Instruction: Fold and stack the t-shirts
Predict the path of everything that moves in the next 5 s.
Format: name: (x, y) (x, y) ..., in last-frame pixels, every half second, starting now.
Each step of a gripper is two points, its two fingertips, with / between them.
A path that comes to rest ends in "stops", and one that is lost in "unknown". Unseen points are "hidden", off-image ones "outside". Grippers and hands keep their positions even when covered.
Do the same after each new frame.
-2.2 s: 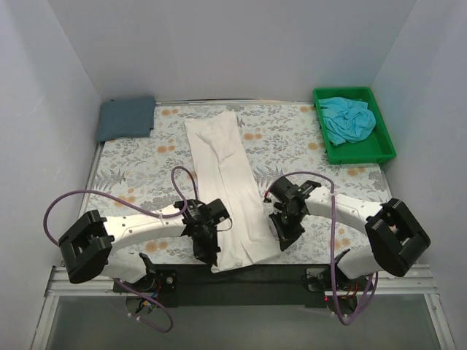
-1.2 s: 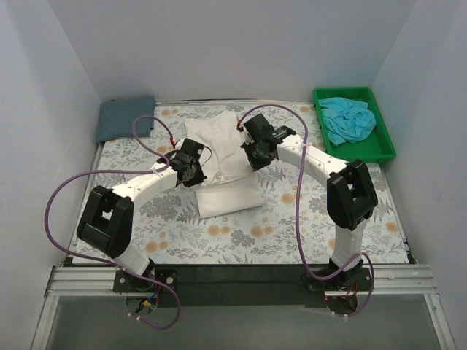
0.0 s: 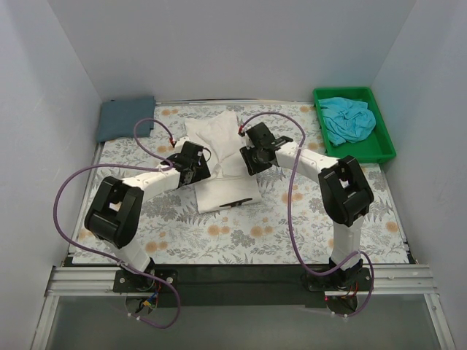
white t-shirt with black print: (223, 163) (223, 163) (223, 162) (223, 162) (222, 162) (222, 162) (221, 162) (221, 164) (227, 176) stops
robot's left gripper: (188, 179)/(204, 174) (204, 178)/(213, 175) (212, 205)/(220, 203) (213, 205)/(221, 203) (210, 199)/(218, 197) (206, 179)/(214, 177) (195, 152)/(204, 149) (201, 187)/(209, 183) (201, 210)/(206, 206) (206, 188)/(212, 184) (205, 182)/(210, 178)
robot's right gripper: (250, 173)/(257, 169) (242, 173)/(246, 171) (236, 185)/(240, 184) (228, 161)/(234, 159) (236, 146)/(243, 143) (245, 170)/(252, 167) (242, 177)/(248, 175) (245, 189)/(249, 188) (253, 208)/(256, 208) (246, 183)/(249, 183) (251, 177)/(254, 178)

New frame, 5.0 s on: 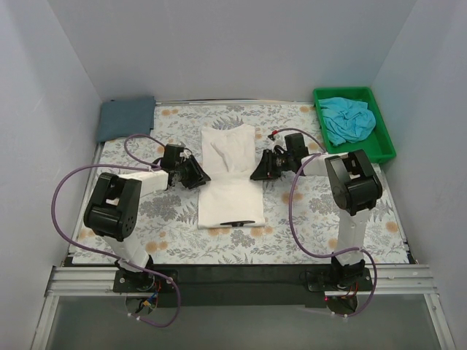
white t-shirt with black print: (230, 177) (230, 177) (230, 177) (230, 177) (230, 177) (230, 177) (230, 177) (232, 180) (233, 188) (232, 194) (231, 189)
robot's left gripper: (204, 182)/(210, 178) (180, 188)/(202, 176) (182, 219)/(206, 209) (185, 224)/(209, 217) (190, 229)/(210, 225) (191, 226)/(208, 222) (194, 227)/(211, 225) (207, 226)/(209, 225) (205, 254)/(209, 254) (205, 226)/(208, 225) (204, 192)/(207, 190)
robot's right gripper: (251, 177)/(254, 177) (254, 187)/(265, 185) (257, 219)/(269, 218) (258, 223)/(267, 222) (260, 223)/(261, 223) (260, 223)/(260, 223) (259, 223)/(260, 223) (259, 224)/(260, 223) (270, 247)/(271, 247) (263, 202)/(264, 202) (260, 168)/(261, 167)

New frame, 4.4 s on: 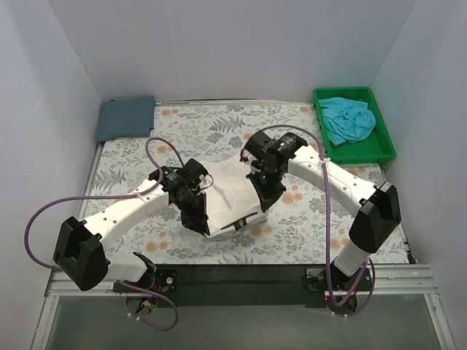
white t-shirt with black print: (232, 195) (232, 190) (231, 185) (231, 180) (230, 178) (229, 176) (229, 175) (226, 174) stops
robot's left gripper: (206, 235)/(209, 234) (204, 194)/(207, 193) (203, 180)/(206, 179) (198, 178)/(200, 177) (195, 174)/(202, 172) (191, 167)/(204, 165) (201, 164)/(208, 163) (200, 152)/(210, 149) (200, 154)/(207, 151) (198, 154)/(209, 148) (212, 193)/(215, 191)
robot's right gripper: (264, 211)/(264, 210) (261, 171)/(262, 171) (253, 152)/(254, 151) (247, 153)/(248, 153) (249, 153)/(253, 151) (255, 150)/(262, 147) (249, 163)/(255, 160) (233, 142)/(240, 141) (241, 142)/(246, 144) (246, 142)/(250, 143) (247, 183)/(250, 185)

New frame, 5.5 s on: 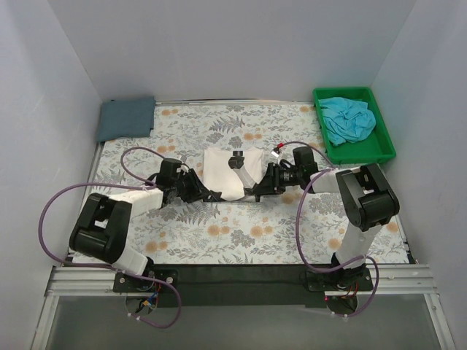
robot's left gripper: (205, 196)/(211, 192) (195, 186)/(210, 179) (181, 188)/(202, 179) (172, 193)/(193, 183) (168, 194)/(192, 183) (167, 194)/(191, 182) (168, 207)/(188, 190) (168, 209)/(188, 191) (189, 200)/(204, 180) (213, 193)/(224, 173) (225, 191)/(231, 180)
robot's right gripper: (253, 191)/(256, 192) (251, 144)/(255, 145) (257, 152)/(262, 154) (235, 169)/(242, 168) (260, 190)/(268, 188) (245, 193)/(255, 186) (225, 210)/(233, 198) (229, 202)/(230, 201) (229, 188)/(229, 187) (226, 190)/(227, 189) (222, 189)/(223, 189)

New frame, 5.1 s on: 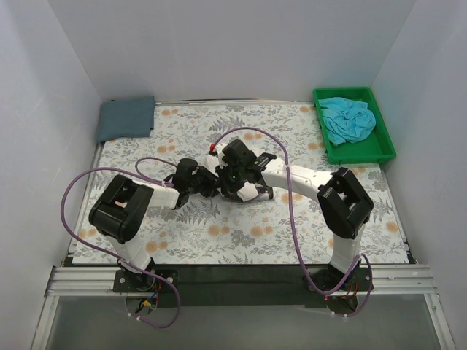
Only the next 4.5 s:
white t-shirt with black print: (239, 177) (214, 152) (191, 131) (163, 118) (138, 113) (132, 113) (127, 114) stops
robot's left gripper: (226, 186)/(229, 182) (209, 174)/(212, 172) (168, 133)/(171, 133) (141, 104)/(144, 105) (112, 108)/(115, 108) (103, 108)/(107, 107) (102, 115)/(107, 115) (91, 123)/(113, 118) (119, 111)/(140, 97) (151, 143)/(175, 133)
robot's right gripper: (222, 191)/(224, 190) (230, 189)/(246, 179) (257, 199)/(274, 188) (262, 205)/(279, 195) (257, 203)/(273, 194) (254, 202)/(270, 192) (254, 202)/(269, 192) (257, 200)/(274, 191) (285, 181)/(309, 177) (306, 170)/(337, 170)

